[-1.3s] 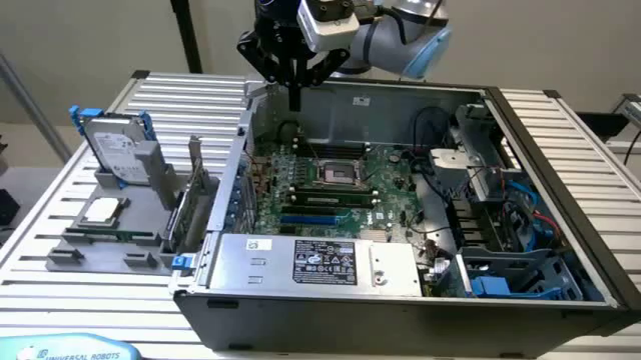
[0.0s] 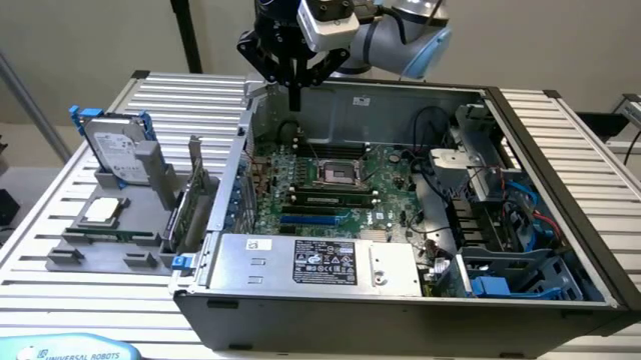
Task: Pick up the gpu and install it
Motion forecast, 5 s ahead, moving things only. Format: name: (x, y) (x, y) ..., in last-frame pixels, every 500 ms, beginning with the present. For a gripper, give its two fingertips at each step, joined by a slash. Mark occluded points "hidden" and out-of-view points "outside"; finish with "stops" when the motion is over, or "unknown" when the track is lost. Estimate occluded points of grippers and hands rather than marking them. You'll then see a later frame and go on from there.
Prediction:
gripper: (296, 108)/(295, 108) (293, 112)/(292, 112) (279, 118)/(279, 118) (261, 121)/(261, 121) (243, 123)/(242, 123) (224, 125)/(224, 125) (206, 129)/(205, 129) (188, 133)/(187, 133) (171, 138)/(170, 138) (166, 139)/(165, 139) (165, 139)/(165, 139)

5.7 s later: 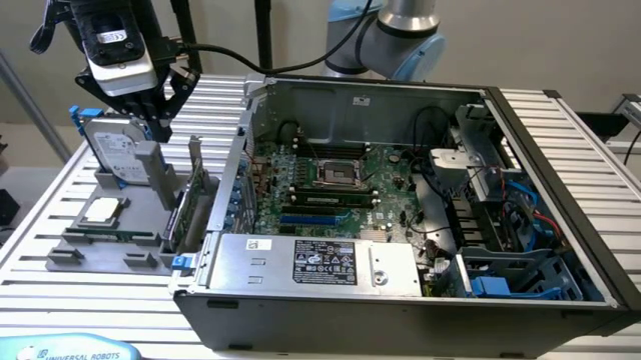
gripper: (165, 139)/(165, 139) (173, 140)/(157, 139) (179, 142)/(153, 140) (182, 147)/(153, 145) (184, 152)/(155, 150) (186, 157)/(157, 156) (187, 162)/(159, 161) (189, 167)/(161, 166) (192, 172)/(164, 171) (195, 177)/(167, 175) (195, 183)/(168, 181)

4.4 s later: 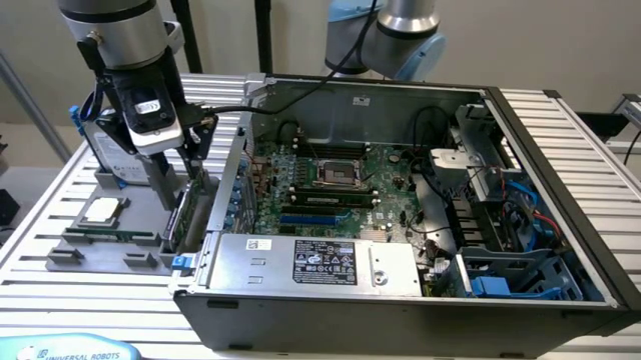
gripper: (194, 176)/(166, 174) (195, 182)/(168, 180) (196, 189)/(168, 187) (196, 194)/(169, 192) (192, 198)/(165, 196) (193, 200)/(167, 198) (196, 200)/(170, 198) (197, 202)/(172, 200) stops

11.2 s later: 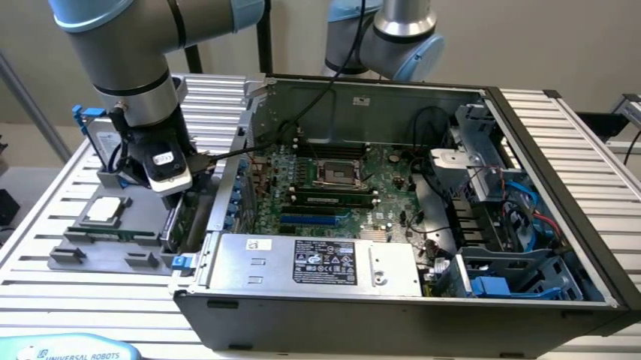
graphics card: (184, 210) (183, 208) (182, 207) (181, 205) (180, 203) (177, 197) (172, 189) (168, 179) (164, 167) (161, 154) (161, 140)
gripper: (189, 204)/(178, 204) (189, 204)/(178, 204) (189, 204)/(178, 204) (188, 202)/(177, 201) (186, 196)/(175, 196) (183, 187)/(171, 186) (179, 176)/(167, 175) (175, 165)/(162, 164) (170, 152)/(157, 151) (166, 139)/(153, 138) (168, 125)/(154, 124)

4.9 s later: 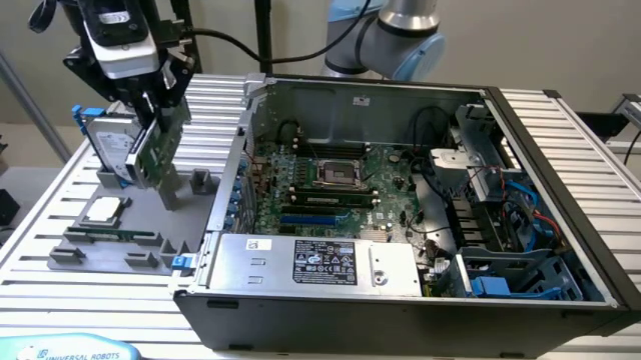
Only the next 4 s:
graphics card: (158, 143) (170, 130) (183, 118) (199, 108) (218, 106) (237, 106) (257, 109) (279, 112) (296, 114)
gripper: (167, 128)/(153, 127) (178, 113)/(164, 112) (193, 97)/(178, 96) (211, 86)/(195, 85) (230, 85)/(215, 84) (251, 85)/(235, 84) (272, 88)/(257, 87) (292, 93)/(277, 92) (311, 98)/(297, 97)

